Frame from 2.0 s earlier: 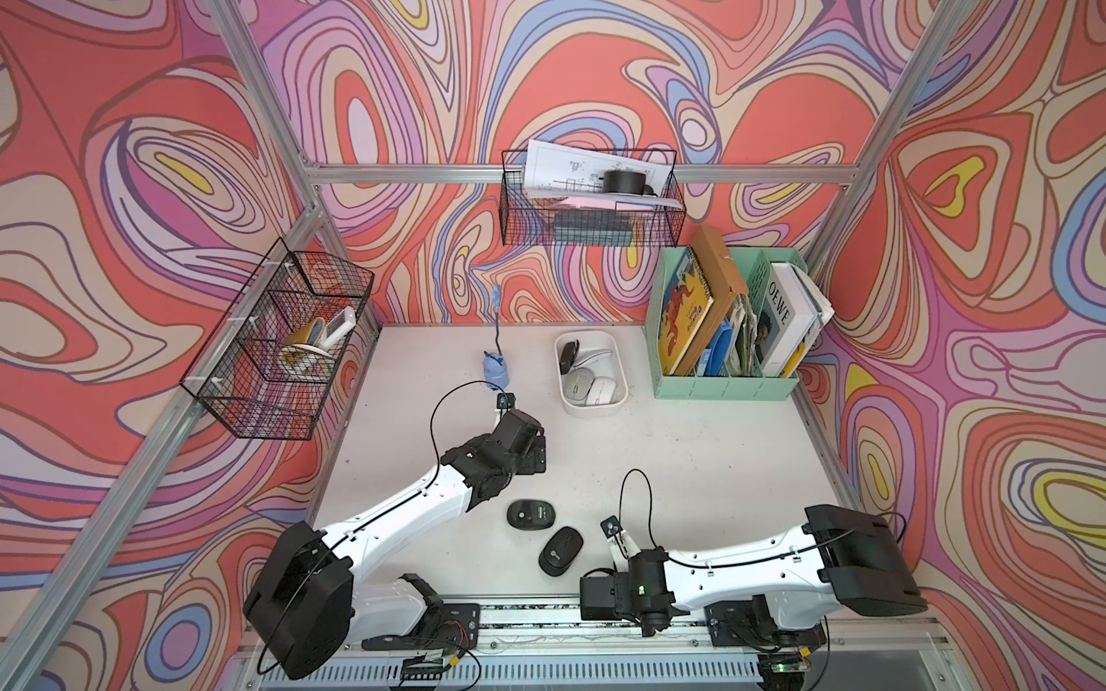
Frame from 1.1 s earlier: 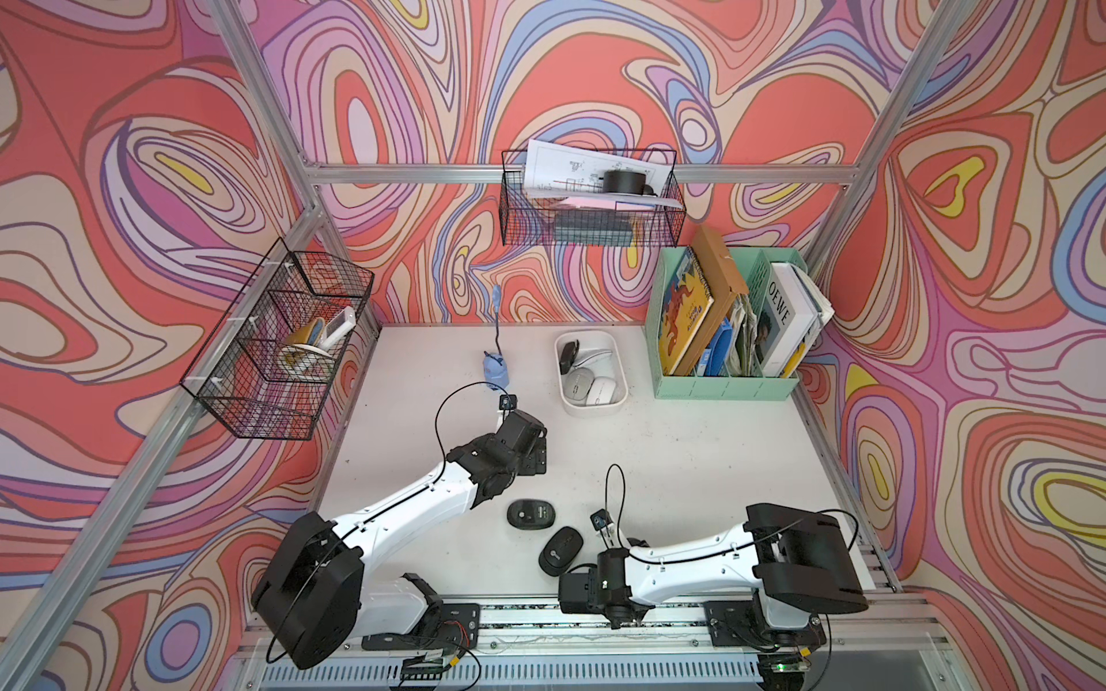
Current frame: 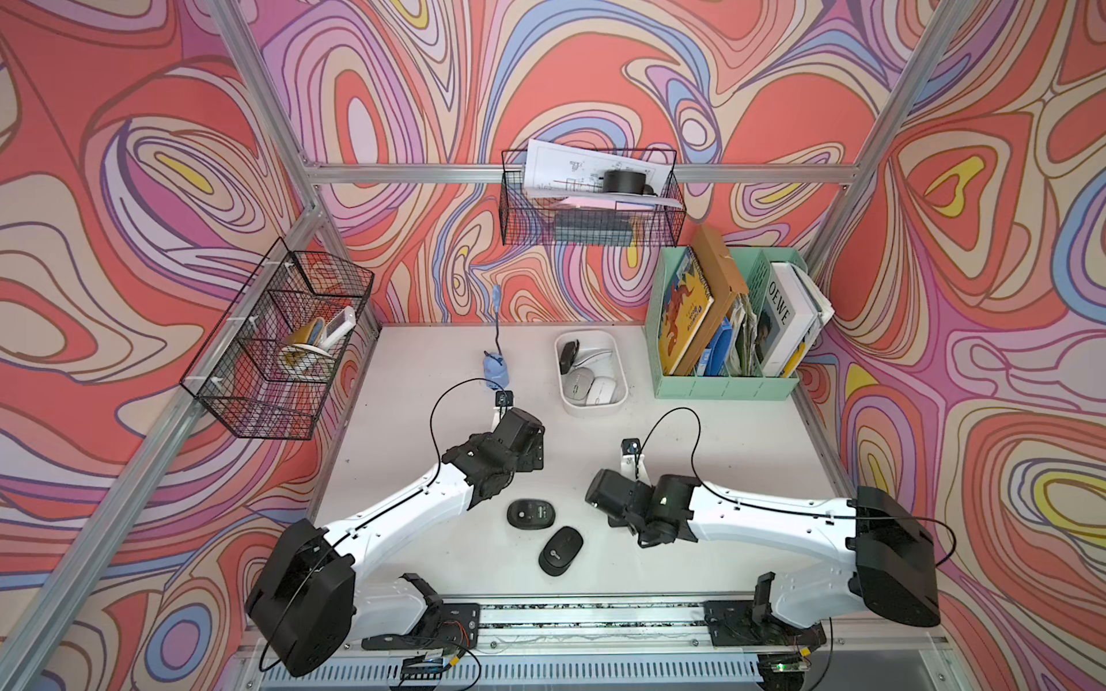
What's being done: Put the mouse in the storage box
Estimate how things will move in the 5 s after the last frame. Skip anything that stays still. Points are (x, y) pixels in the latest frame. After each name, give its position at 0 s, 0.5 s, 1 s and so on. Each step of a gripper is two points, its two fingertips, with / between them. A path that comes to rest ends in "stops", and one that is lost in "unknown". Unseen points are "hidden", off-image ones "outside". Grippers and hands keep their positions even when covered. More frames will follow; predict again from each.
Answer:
black computer mouse: (601, 491) (610, 384) (596, 375) stops
dark grey computer mouse: (531, 513) (531, 513) (531, 513) (531, 513) (531, 513) (531, 513) (531, 513) (531, 513) (541, 507) (551, 504) (539, 461)
robot's left gripper: (491, 443)/(534, 442) (475, 449)/(521, 446) (469, 453)/(515, 450) (468, 453)/(514, 450) (474, 456)/(519, 454) (474, 486)/(519, 482) (483, 522)/(525, 512) (503, 531)/(541, 520) (529, 514)/(554, 506) (548, 510)/(561, 507) (533, 460)/(547, 460)
robot's right gripper: (619, 496)/(632, 495) (605, 372)/(616, 375) (594, 365)/(603, 369) (592, 366)/(603, 373) (597, 355)/(619, 367) (595, 392)/(621, 398) (585, 457)/(613, 455) (575, 472)/(602, 467) (575, 474)/(603, 470) (577, 474)/(605, 469) (608, 454)/(640, 454)

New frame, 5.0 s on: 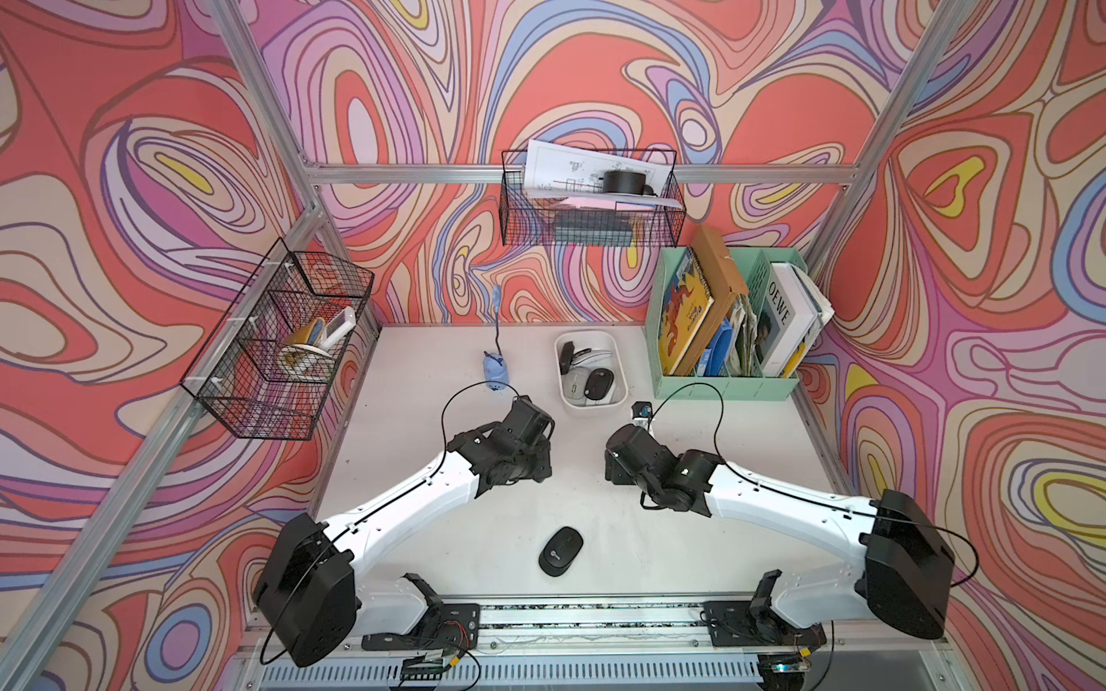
dark grey computer mouse: (539, 461) hidden hidden hidden hidden hidden (591, 347) stops
robot's left gripper: (533, 461)/(547, 460) (564, 391)/(578, 394) (595, 351)/(605, 358) (595, 336)/(602, 345) (593, 339)/(598, 349) (587, 338)/(599, 359) (579, 331)/(603, 358) (533, 355)/(574, 369) (465, 434)/(512, 427) (438, 457)/(485, 443) (437, 465)/(484, 452)
robot's right gripper: (608, 454)/(640, 454) (658, 440)/(690, 450) (663, 454)/(695, 464) (666, 465)/(697, 476) (665, 468)/(695, 479) (663, 468)/(694, 480) (660, 469)/(690, 479) (614, 499)/(645, 499) (568, 535)/(602, 522) (536, 555)/(580, 542) (541, 555)/(587, 543)

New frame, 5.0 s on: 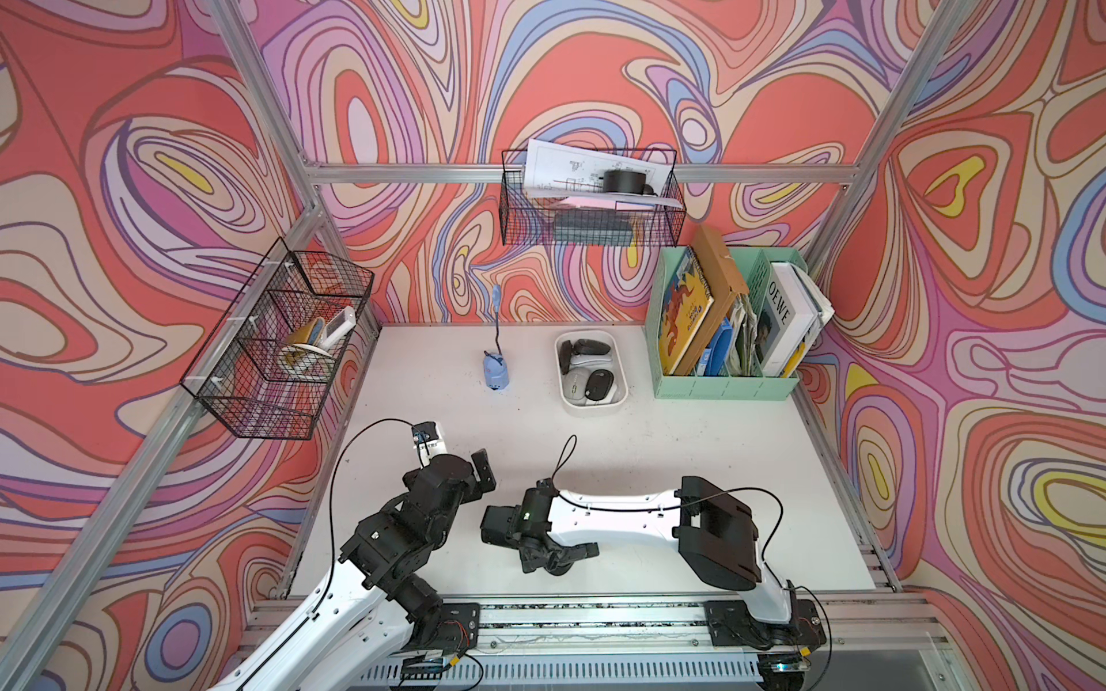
black computer mouse: (560, 551) (570, 553) (587, 543) (590, 489) (592, 391) (586, 365) stops
robot's left gripper: (437, 465)/(484, 452) (437, 467)/(484, 454) (439, 468)/(486, 456) (439, 470)/(486, 457) (432, 472)/(479, 457) (428, 470)/(475, 455) (422, 469)/(469, 451) (417, 469)/(464, 450) (417, 444)/(463, 422) (462, 417)/(507, 418) (424, 418)/(467, 417)
robot's right gripper: (541, 555)/(587, 543) (574, 557)/(616, 550) (582, 546)/(611, 545) (585, 503)/(613, 505) (587, 385)/(613, 388) (581, 363)/(604, 365) (569, 363)/(594, 365) (572, 360)/(604, 362) (619, 355)/(661, 360) (663, 400)/(709, 400) (695, 407)/(742, 412)

